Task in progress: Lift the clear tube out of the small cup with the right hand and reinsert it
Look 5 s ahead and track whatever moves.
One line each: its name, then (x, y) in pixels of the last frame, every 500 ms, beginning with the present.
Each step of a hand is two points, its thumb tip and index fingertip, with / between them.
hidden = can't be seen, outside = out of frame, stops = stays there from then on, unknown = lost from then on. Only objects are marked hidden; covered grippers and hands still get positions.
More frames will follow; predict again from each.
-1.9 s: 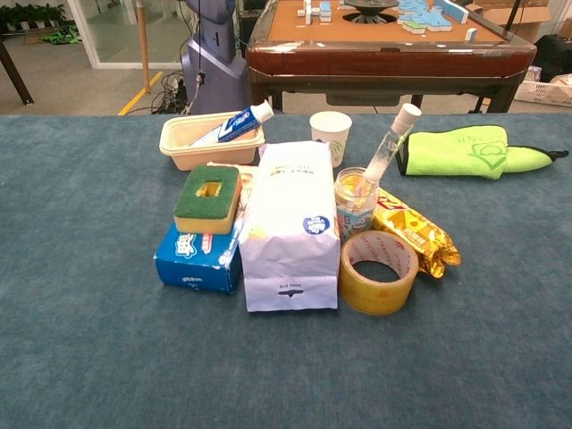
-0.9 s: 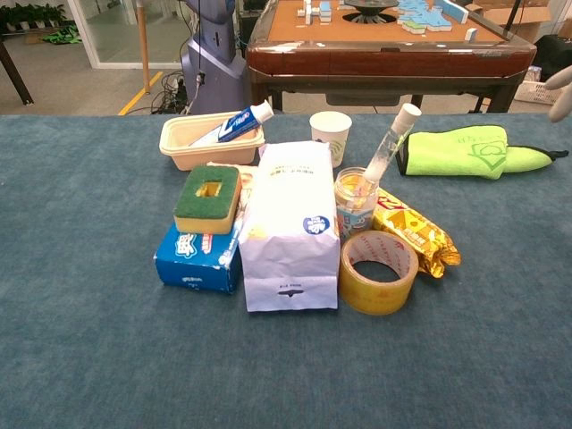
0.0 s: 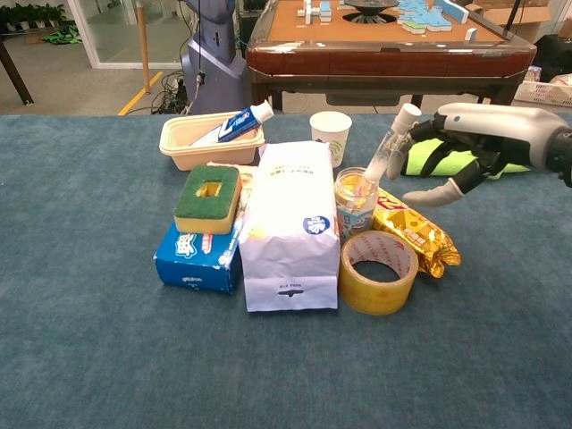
clear test tube with white stopper: (378, 167) (366, 172) (357, 174) (356, 174) (355, 174) (354, 171) (364, 132) (386, 78) (428, 66) (451, 77) (480, 86)
right robot hand: (403, 198)/(391, 178) (379, 187)/(366, 156) (364, 178)/(351, 142) (362, 177)/(350, 142) (356, 182)/(344, 147) (352, 181)/(342, 149) (361, 140)/(354, 122) (393, 64)/(383, 64) (431, 54)/(423, 54) (455, 64)/(448, 63) (476, 88)/(470, 80)

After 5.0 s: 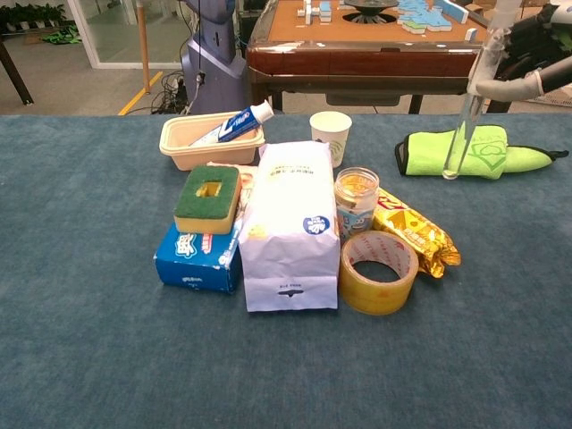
clear test tube with white stopper: (480, 86) (466, 87) (480, 88) (475, 76) (474, 79) (475, 87) (484, 97) (432, 79) (404, 87) (382, 111) (368, 147)
right robot hand: (476, 88)/(470, 80) (471, 71)/(461, 71) (477, 88)/(470, 83) (482, 62)/(470, 66) (481, 65)/(469, 69) (480, 73)/(469, 72) (481, 101)/(476, 91) (438, 64)/(428, 64) (405, 82)/(397, 79) (379, 112)/(373, 106) (370, 152)/(360, 133)

